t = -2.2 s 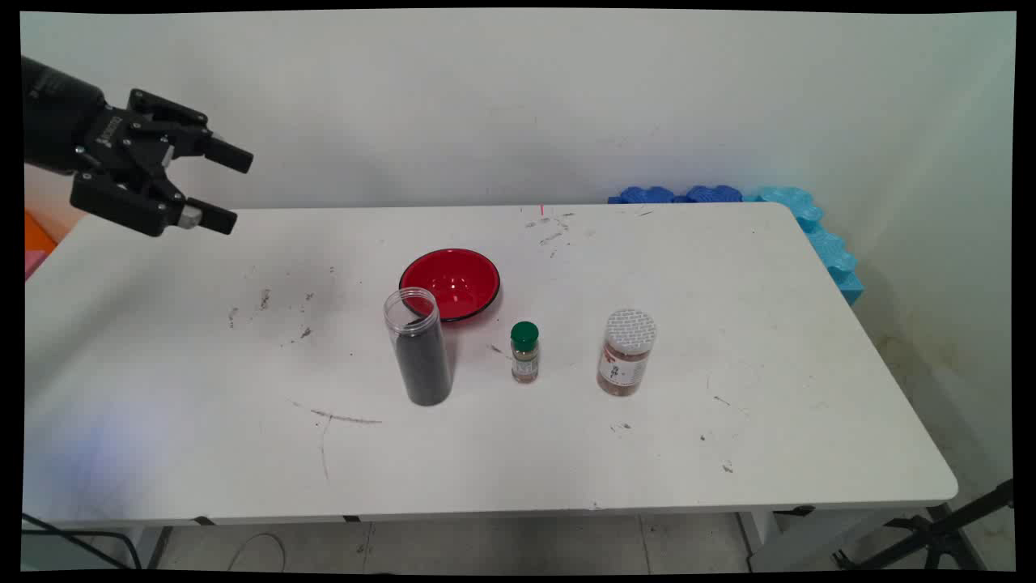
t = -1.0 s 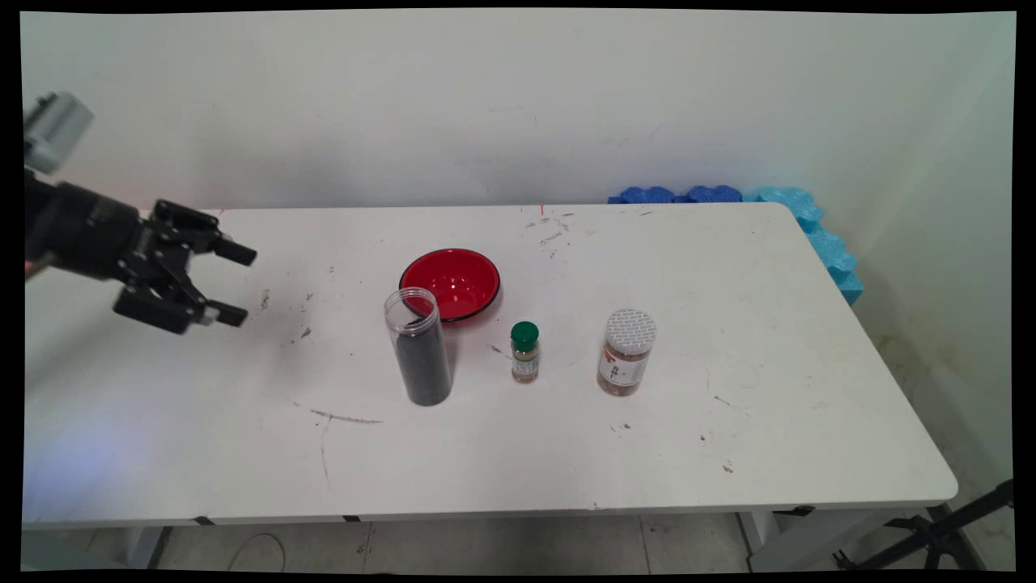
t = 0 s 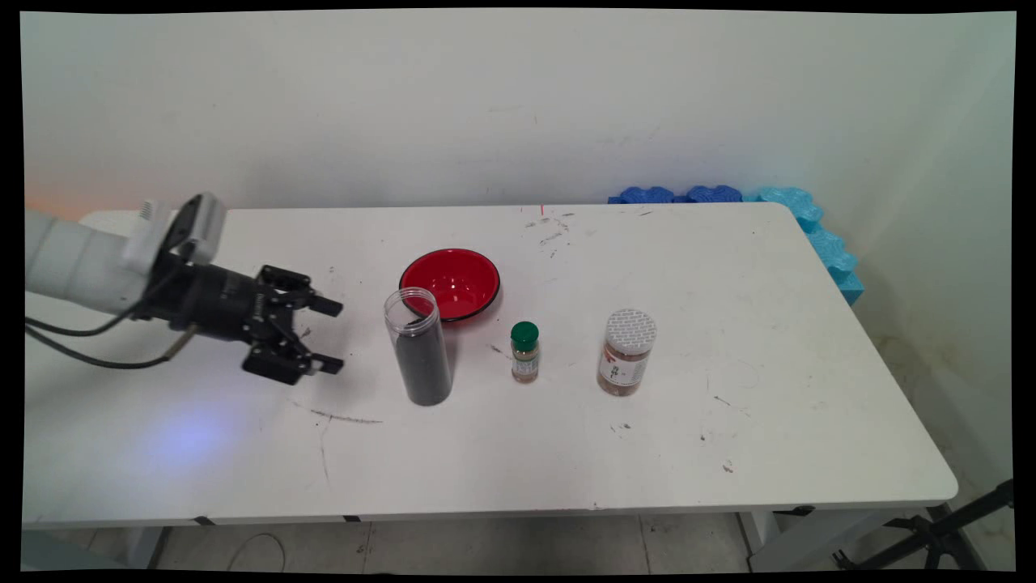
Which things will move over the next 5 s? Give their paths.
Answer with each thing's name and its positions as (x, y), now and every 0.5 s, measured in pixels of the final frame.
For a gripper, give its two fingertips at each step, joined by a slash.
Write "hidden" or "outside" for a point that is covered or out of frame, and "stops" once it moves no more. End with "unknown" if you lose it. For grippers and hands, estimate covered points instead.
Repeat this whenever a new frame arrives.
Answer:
clear jar of black granules: (419, 348) (419, 348) (420, 349) (421, 350) (414, 348) (388, 330) (370, 301) (369, 256) (376, 233) (386, 232) (399, 234)
black robot gripper: (342, 368)/(342, 311) (380, 371)/(378, 317) (406, 370)/(402, 319) (424, 366)/(420, 319) (418, 363)/(414, 319) (391, 347)/(390, 302) (370, 317)/(371, 273) (370, 266)/(372, 233) (383, 233)/(384, 216) (395, 227)/(394, 220) (410, 224)/(405, 230)

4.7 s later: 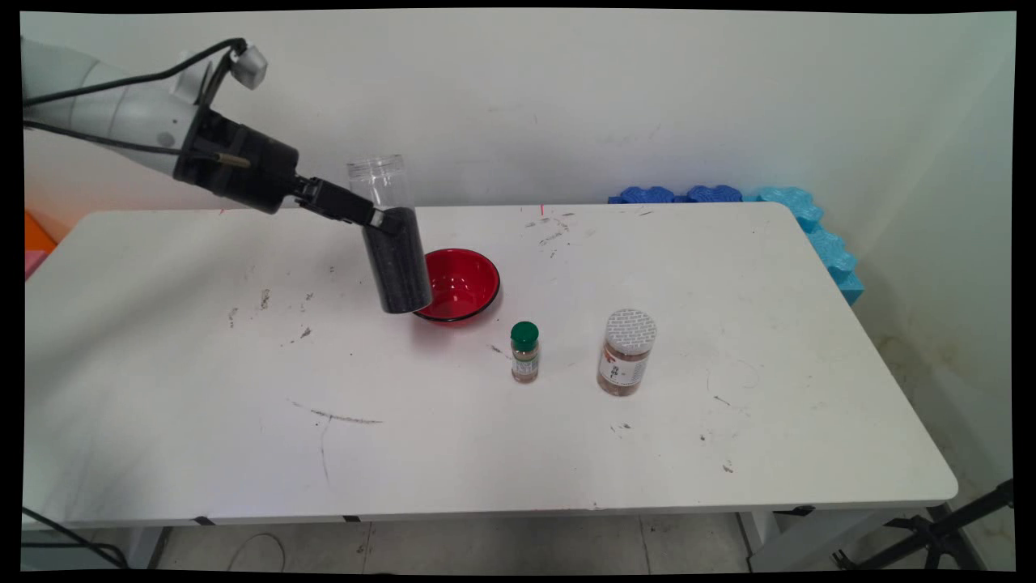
clear jar of black granules: (390, 233) (407, 235) (422, 247) (438, 259) (453, 271) (466, 277) (475, 274) (481, 262) (486, 252) (491, 243) (496, 234)
black robot gripper: (400, 227)/(398, 223) (418, 222)/(412, 236) (433, 227)/(423, 248) (448, 233)/(434, 261) (463, 238)/(445, 273) (472, 240)/(453, 280) (478, 235)/(460, 280) (481, 224)/(466, 273) (485, 216)/(472, 266) (489, 209)/(477, 259) (493, 203)/(483, 253)

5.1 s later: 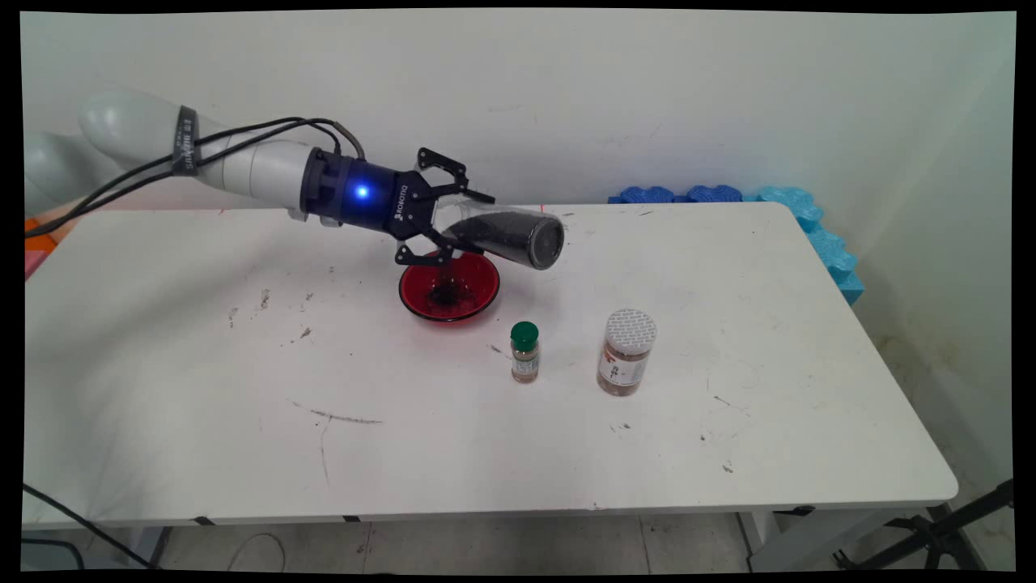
clear jar of black granules: (497, 232) (497, 233) (499, 231) (498, 228) (493, 234) (484, 242) (476, 240) (468, 228) (453, 221) (435, 225) (424, 233)
black robot gripper: (494, 201)/(484, 251) (495, 202)/(484, 252) (495, 200)/(486, 250) (493, 199)/(485, 249) (490, 203)/(480, 253) (485, 211)/(471, 256) (479, 211)/(465, 250) (473, 204)/(461, 232) (461, 206)/(454, 218) (442, 222)/(440, 216) (428, 240)/(427, 216)

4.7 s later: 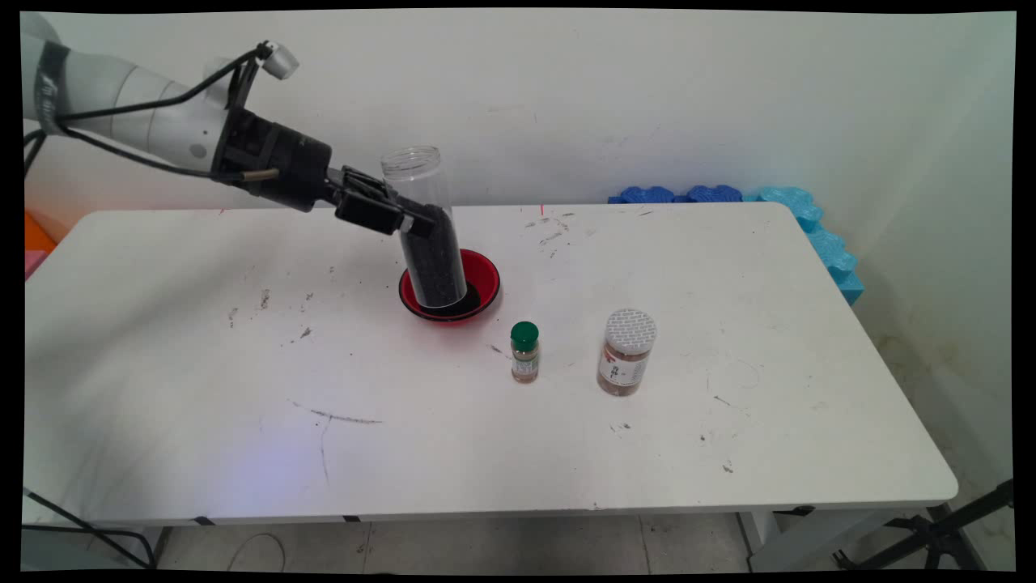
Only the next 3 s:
clear jar of black granules: (427, 228) (420, 238) (415, 255) (413, 280) (419, 312) (426, 337) (431, 351)
black robot gripper: (434, 228)/(434, 215) (424, 251)/(422, 218) (416, 273)/(417, 235) (415, 300)/(416, 257) (423, 331)/(423, 286) (431, 354)/(429, 309) (435, 368)/(432, 322)

